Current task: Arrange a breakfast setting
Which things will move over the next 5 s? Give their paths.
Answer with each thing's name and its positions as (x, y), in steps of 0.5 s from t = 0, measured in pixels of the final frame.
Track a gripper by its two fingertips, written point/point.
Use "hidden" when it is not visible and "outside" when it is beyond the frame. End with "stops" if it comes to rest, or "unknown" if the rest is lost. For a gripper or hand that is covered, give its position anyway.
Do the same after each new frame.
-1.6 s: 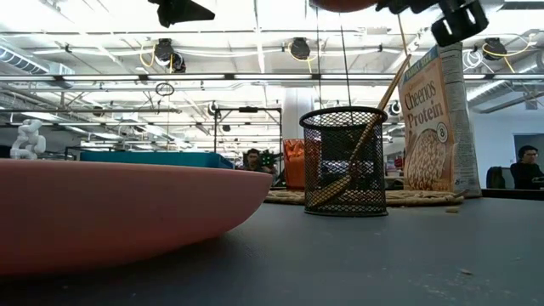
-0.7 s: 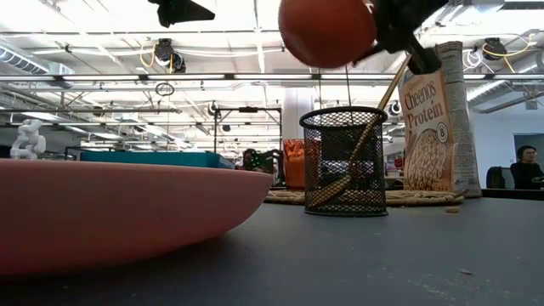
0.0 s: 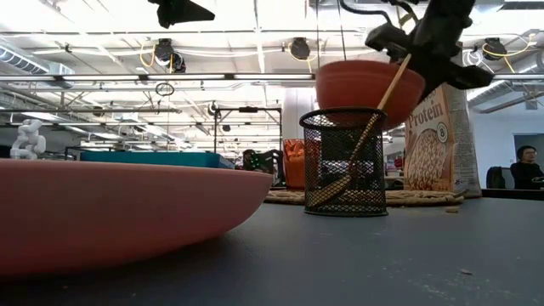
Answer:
red bowl: (370, 95) (388, 122) (400, 147) (401, 164) stops
robot's left gripper: (216, 18)/outside (215, 18)/outside (215, 19)/outside (212, 25)/(215, 2) (212, 26)/(214, 3) (211, 28)/(214, 5) (211, 28)/(214, 5) (211, 28)/(214, 5) (211, 27)/(214, 5) (204, 32)/(207, 1) (101, 83)/(106, 46)
robot's right gripper: (404, 113)/(404, 113) (430, 122)/(431, 122) (441, 146)/(441, 146) (443, 158)/(445, 158) (442, 158)/(446, 158) (437, 157)/(451, 158) (428, 156)/(460, 159) (427, 147)/(459, 152) (417, 105)/(443, 119) (381, 56)/(394, 79) (380, 50)/(390, 73)

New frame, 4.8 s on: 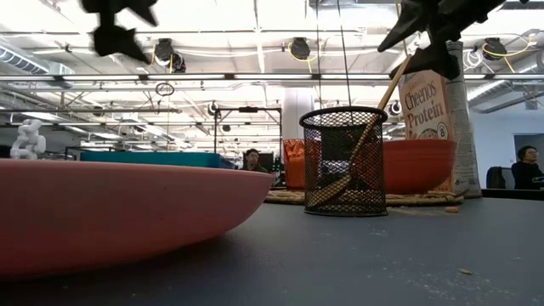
pink plate: (89, 212) (89, 212) (89, 212) (89, 212) (89, 212) (83, 211) (102, 131) (189, 33) (267, 82) (291, 121) (303, 139)
robot's left gripper: (149, 66)/(153, 30) (73, 115)/(77, 86) (79, 171)/(88, 150) (75, 211)/(83, 206) (59, 214)/(60, 212) (40, 212)/(39, 211) (73, 124)/(73, 123) (178, 72)/(178, 71) (230, 97)/(231, 96) (248, 137)/(249, 136) (251, 155)/(251, 155)

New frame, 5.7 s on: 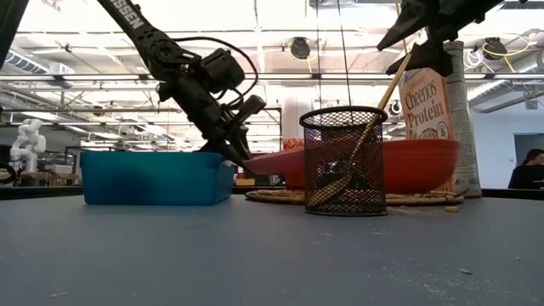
pink plate: (307, 160) (306, 169) (306, 172) (306, 174) (306, 174) (305, 174) (305, 177) stops
robot's left gripper: (254, 170)/(254, 169) (254, 170)/(257, 167) (254, 170)/(257, 167) (254, 170)/(258, 167) (254, 170)/(259, 165) (253, 171)/(263, 161) (254, 161)/(267, 148) (248, 135)/(258, 122) (251, 115)/(259, 102) stops
robot's right gripper: (379, 48)/(388, 71) (379, 48)/(388, 71) (379, 48)/(388, 71) (379, 48)/(388, 71) (379, 48)/(388, 71) (379, 48)/(388, 71) (379, 48)/(388, 71) (376, 17)/(378, 46) outside outside outside

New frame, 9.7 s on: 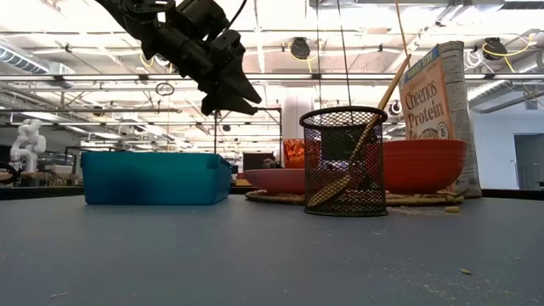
brown bagel: hidden hidden (428, 0) hidden (305, 34) (290, 98) (289, 127) (294, 137) (293, 140) (296, 153) (296, 158)
robot's left gripper: (254, 112)/(259, 102) (255, 112)/(259, 102) (255, 111)/(260, 101) (255, 112)/(260, 101) (236, 107)/(239, 97) (220, 107)/(222, 97) stops
robot's right gripper: outside outside outside outside (321, 20)/(322, 21) (303, 85)/(303, 84) (300, 119)/(300, 118) (309, 127)/(308, 125) (305, 128)/(305, 127) (313, 150)/(312, 148) (310, 151)/(308, 147)

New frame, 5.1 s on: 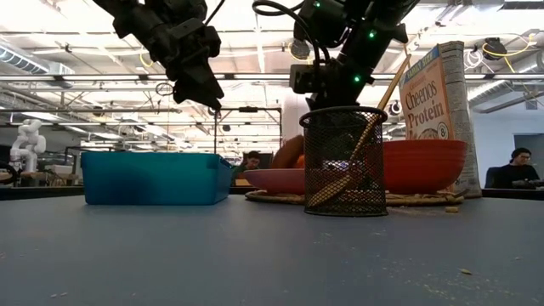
robot's left gripper: (219, 108)/(221, 98) (219, 108)/(221, 98) (220, 107)/(222, 97) (216, 110)/(219, 100) (161, 127)/(165, 117) (156, 129)/(161, 116) (154, 132)/(163, 113) (147, 134)/(159, 118) (137, 141)/(149, 132) (131, 158)/(143, 154) (129, 168)/(140, 167)
robot's right gripper: (311, 152)/(308, 146) (313, 155)/(306, 143) (313, 139)/(305, 126) (311, 85)/(309, 80) (307, 61)/(309, 61) (307, 62)/(308, 61) (307, 62)/(308, 61) (306, 58)/(305, 60) stops

